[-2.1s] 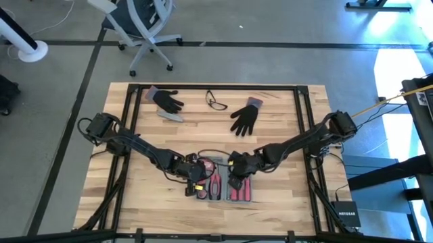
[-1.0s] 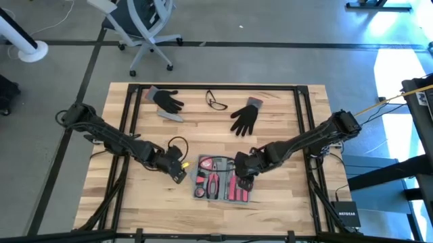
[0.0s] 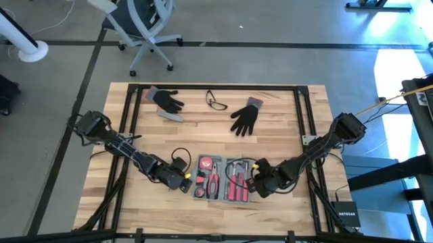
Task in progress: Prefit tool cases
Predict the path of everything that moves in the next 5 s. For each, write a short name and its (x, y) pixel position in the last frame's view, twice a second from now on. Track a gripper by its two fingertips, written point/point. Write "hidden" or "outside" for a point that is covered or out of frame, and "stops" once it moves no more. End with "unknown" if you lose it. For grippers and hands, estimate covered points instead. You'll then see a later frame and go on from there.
robot's left gripper: (190, 179)/(190, 179) (196, 179)/(196, 179) (206, 172)/(206, 172) (206, 169)/(206, 169) (192, 171)/(192, 171) (168, 179)/(168, 179) (170, 175)/(170, 175) (177, 163)/(177, 163) (178, 165)/(178, 165) stops
robot's right gripper: (254, 180)/(254, 180) (247, 183)/(247, 183) (245, 182)/(245, 182) (242, 184)/(242, 184) (242, 185)/(242, 185) (247, 185)/(247, 185) (265, 177)/(265, 177) (250, 172)/(250, 172) (242, 178)/(246, 174) (264, 176)/(264, 176) (248, 174)/(248, 174)

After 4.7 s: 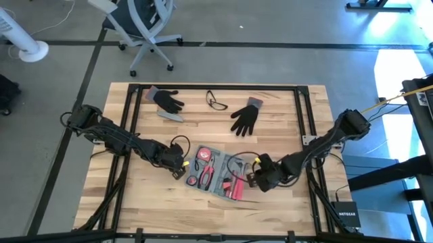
pink-handled hammer: (242, 179) (242, 179) (242, 172) (244, 169) (244, 169) (244, 169) (243, 169) (242, 169) stops
robot's left gripper: (177, 167)/(177, 167) (180, 169)/(180, 169) (193, 178)/(193, 178) (189, 174)/(189, 174) (187, 173)/(187, 173) (180, 170)/(180, 170) (175, 170)/(175, 170) stops
robot's right gripper: (254, 177)/(254, 177) (245, 172)/(245, 172) (244, 165)/(244, 165) (254, 161)/(254, 161) (248, 172)/(248, 172) (245, 164)/(247, 163) (236, 163)/(246, 161) (246, 176)/(253, 174) (245, 178)/(251, 176) (242, 177)/(248, 175) (241, 175)/(244, 175)

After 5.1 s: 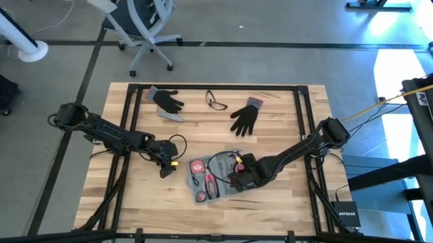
grey tool case with pink tools: (216, 176) (216, 178) (216, 178) (216, 178) (216, 178) (216, 178) (219, 181) (219, 182) (219, 182) (220, 183) (221, 185)
robot's right gripper: (241, 175)/(246, 174) (238, 179)/(246, 177) (242, 179)/(243, 179) (242, 175)/(242, 175) (232, 161)/(238, 159) (235, 160)/(236, 159) (235, 160)/(236, 160) (249, 154)/(249, 154) (232, 163)/(236, 160) (231, 165)/(235, 162) (232, 164)/(232, 164)

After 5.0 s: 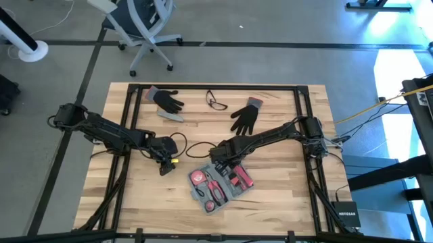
pink-handled hammer: (238, 170) (236, 171) (234, 165) (239, 156) (250, 155) (252, 163) (254, 155) (254, 155) (254, 155) (251, 154) (248, 152)
robot's right gripper: (232, 164)/(232, 164) (225, 164)/(225, 164) (229, 155)/(230, 155) (237, 147)/(237, 148) (248, 149)/(248, 149) (248, 156)/(249, 156) (249, 148)/(252, 146) (261, 160)/(266, 155) (262, 164)/(268, 160) (265, 163)/(267, 162) (248, 163)/(250, 162)

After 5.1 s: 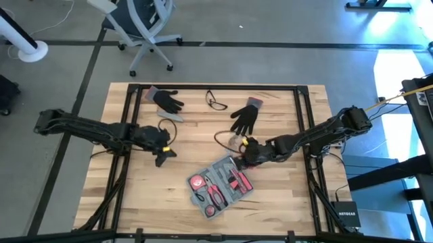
robot's left gripper: (176, 157)/(176, 157) (174, 149)/(174, 149) (171, 150)/(171, 150) (171, 150)/(171, 150) (170, 150)/(170, 150) (169, 150)/(169, 150) (167, 151)/(167, 151) (167, 150)/(167, 150) (167, 151)/(167, 151) (163, 154)/(163, 154) (163, 154)/(163, 154)
robot's right gripper: (240, 162)/(240, 162) (232, 153)/(232, 153) (237, 144)/(243, 139) (240, 149)/(245, 144) (245, 154)/(245, 153) (249, 151)/(249, 151) (245, 154)/(247, 152) (242, 150)/(247, 146) (236, 186)/(241, 182) (238, 186)/(242, 182) (239, 181)/(243, 177)

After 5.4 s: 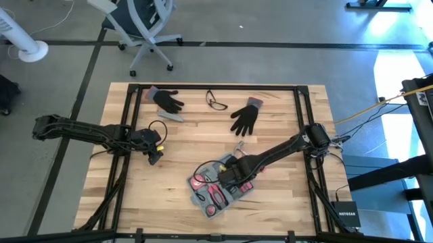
robot's right gripper: (239, 180)/(244, 175) (237, 181)/(242, 176) (240, 178)/(240, 177) (240, 176)/(241, 176) (237, 175)/(242, 171) (238, 177)/(244, 172) (240, 174)/(242, 173) (240, 173)/(242, 172) (225, 180)/(226, 180) (225, 183)/(226, 182) (224, 185)/(227, 182)

